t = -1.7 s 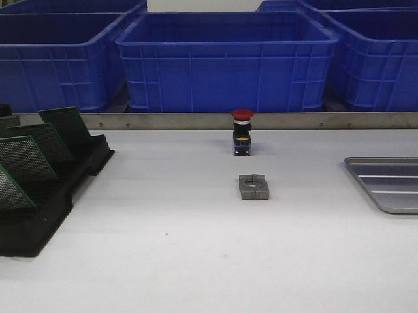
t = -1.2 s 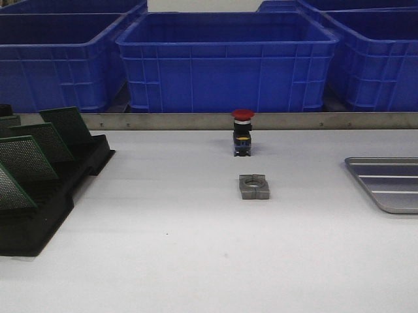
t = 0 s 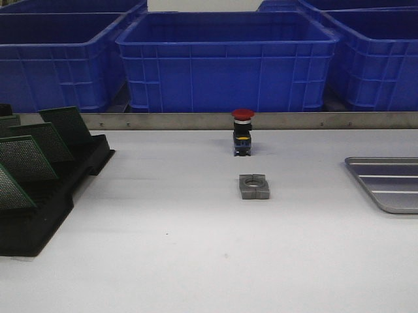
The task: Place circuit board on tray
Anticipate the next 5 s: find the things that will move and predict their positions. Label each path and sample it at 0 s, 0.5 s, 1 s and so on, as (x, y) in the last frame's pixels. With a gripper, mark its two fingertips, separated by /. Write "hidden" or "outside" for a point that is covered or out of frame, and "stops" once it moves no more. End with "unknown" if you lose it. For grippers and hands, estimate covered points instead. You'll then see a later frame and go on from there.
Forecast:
large green circuit board: (9, 140) (9, 140) (9, 140) (9, 140) (9, 139) (7, 130) (9, 88) (51, 35) (176, 30) (226, 46) (228, 54)
left gripper: outside outside (0, 124)/(10, 104) (2, 131)/(15, 112) (5, 136)/(16, 123) (8, 123)/(11, 119) (9, 76)/(12, 72) (41, 20)/(45, 16) (156, 10)/(160, 7) (206, 28)/(211, 23) (210, 38)/(215, 33)

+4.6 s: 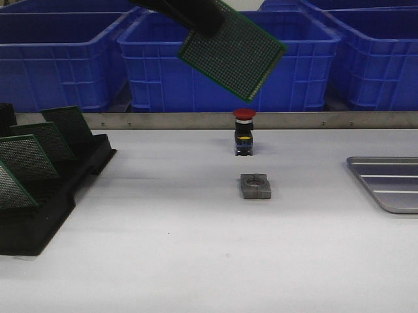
large green circuit board: (233, 50) (227, 55) (227, 55) (227, 55) (227, 55) (226, 55) (221, 58) (236, 60) (366, 107) (417, 150) (417, 179)
left gripper: (213, 33)/(217, 28) (210, 40)/(214, 34) (210, 40)/(214, 34) (210, 40)/(214, 34) (210, 40)/(214, 34) (209, 41)/(214, 35) (207, 43)/(212, 37) (208, 44)/(219, 31) (206, 44)/(219, 31) stops
right gripper: outside outside outside outside (283, 27)/(293, 42) (244, 50)/(253, 64) (240, 63)/(246, 72) (253, 65)/(258, 73) (382, 103)/(386, 110) outside (412, 141)/(416, 151)

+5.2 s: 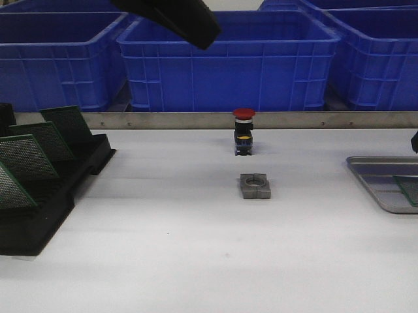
small green circuit board: (67, 126) (67, 126) (67, 126) (67, 126) (67, 125) (64, 109) (94, 87) (167, 90) (199, 93) (209, 88) (217, 89)
left gripper: (204, 48)/(217, 33) (152, 73)/(165, 53) (101, 99)/(112, 73) (61, 123)/(70, 93) (66, 129)/(73, 110) (64, 106)/(67, 101) (91, 82)/(94, 78) (160, 84)/(164, 79) (191, 86)/(195, 80) (199, 82)/(204, 75) (186, 92)/(196, 76)
right gripper: (412, 141)/(416, 151) (414, 135)/(417, 145) (415, 129)/(417, 139) (416, 124)/(417, 135) (416, 124)/(417, 135) (416, 124)/(417, 135) (390, 126)/(402, 135) (318, 123)/(346, 129) (218, 85)/(226, 96) (208, 85)/(213, 93) (218, 85)/(222, 92)

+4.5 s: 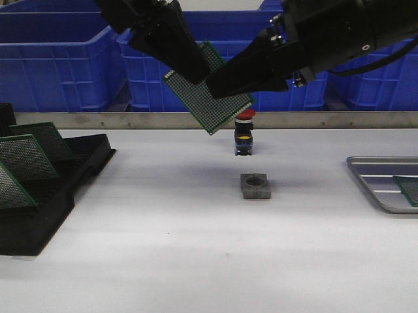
small green circuit board: (209, 88) (217, 89) (245, 94) (356, 113) (405, 141) (413, 167) (417, 177) stops
left gripper: (199, 82)/(204, 75) (186, 92)/(196, 76) (174, 100)/(187, 77) (166, 98)/(176, 73) (163, 96)/(171, 72) (162, 93)/(170, 75) (144, 74)/(153, 66) (119, 53)/(129, 44) outside outside outside
right gripper: (208, 85)/(213, 93) (218, 85)/(222, 92) (248, 88)/(252, 95) (359, 106)/(362, 112) (406, 115)/(410, 122) (411, 118)/(416, 127) (413, 119)/(417, 130) outside (392, 3)/(401, 5) outside outside

